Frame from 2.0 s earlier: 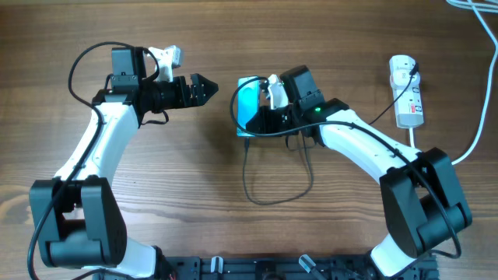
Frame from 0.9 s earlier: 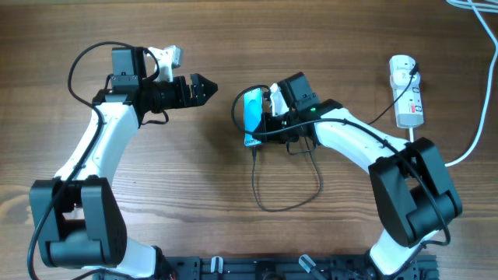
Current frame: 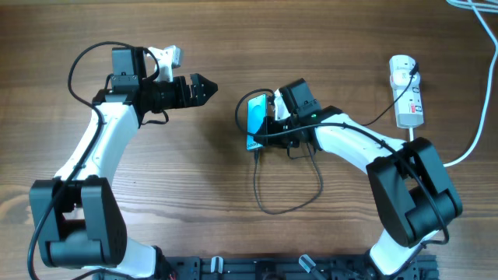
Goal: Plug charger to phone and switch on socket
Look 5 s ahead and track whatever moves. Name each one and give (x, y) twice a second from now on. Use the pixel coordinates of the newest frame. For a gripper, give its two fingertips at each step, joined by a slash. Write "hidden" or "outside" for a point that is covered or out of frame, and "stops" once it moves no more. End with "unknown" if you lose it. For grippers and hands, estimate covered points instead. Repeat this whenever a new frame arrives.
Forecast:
robot's right gripper: (255, 139)/(260, 139) (252, 138)/(263, 140) (254, 137)/(267, 139) (256, 136)/(269, 138) (256, 135)/(270, 137) (256, 134)/(272, 137) (256, 135)/(274, 137) (260, 133)/(287, 136) (276, 103)/(315, 101) (345, 64)/(387, 73) (396, 54)/(435, 71)

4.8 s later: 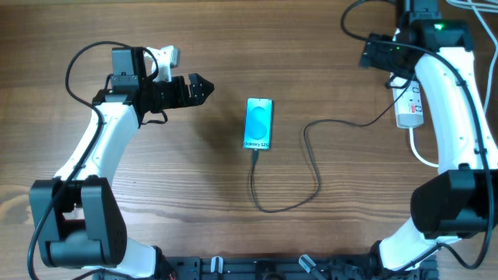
robot's right gripper: (372, 58)/(413, 70) (434, 55)/(470, 79) (448, 66)/(479, 93) (422, 91)/(450, 116) (419, 93)/(445, 117) (420, 87)/(446, 111) (419, 90)/(445, 114) (418, 88)/(444, 112) (416, 90)/(443, 113) (414, 92)/(440, 116) (403, 99)/(432, 120)

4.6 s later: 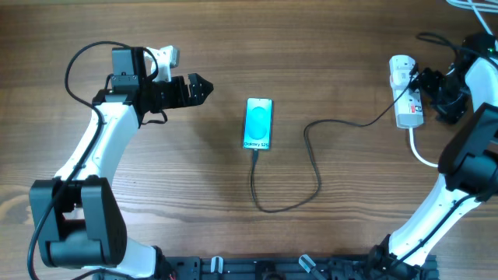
robot's right gripper: (409, 95)/(436, 118) (403, 99)/(432, 120) (426, 67)/(455, 88) (430, 48)/(459, 69) (430, 48)/(459, 69) (431, 47)/(458, 68) (450, 58)/(479, 84) (405, 78)/(433, 100) stops

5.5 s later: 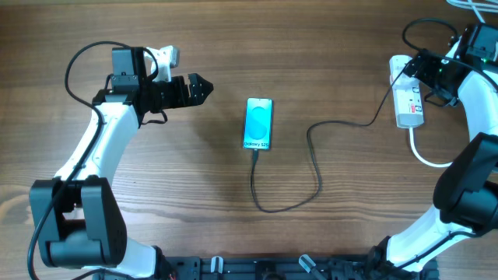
robot's right gripper: (409, 68)/(440, 88) (404, 81)/(434, 101) (405, 88)/(436, 107) (408, 90)/(440, 109) (413, 79)/(444, 98) (413, 78)/(444, 98) (454, 37)/(492, 61) (460, 36)/outside (380, 102)/(419, 117) (350, 128)/(386, 134) (341, 144)/(376, 144)

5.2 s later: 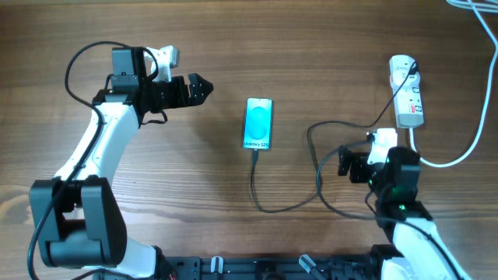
robot's left gripper: (184, 91)/(212, 87) (184, 91)/(212, 87) (184, 91)/(212, 87) (184, 91)/(212, 87) (184, 91)/(212, 87) (184, 91)/(212, 87) (184, 91)/(212, 87) (183, 90)/(211, 87) (157, 83)/(193, 82) (159, 104)/(195, 110) (164, 145)/(199, 151)
robot's right gripper: (341, 149)/(376, 148) (346, 154)/(381, 157) (348, 154)/(384, 157) (355, 146)/(393, 146) (356, 144)/(397, 141) stops

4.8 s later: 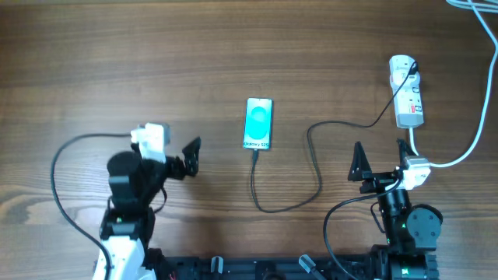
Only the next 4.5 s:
robot's left gripper: (163, 135)/(198, 141) (166, 156)/(200, 162) (157, 153)/(194, 160) (142, 146)/(183, 151) stops

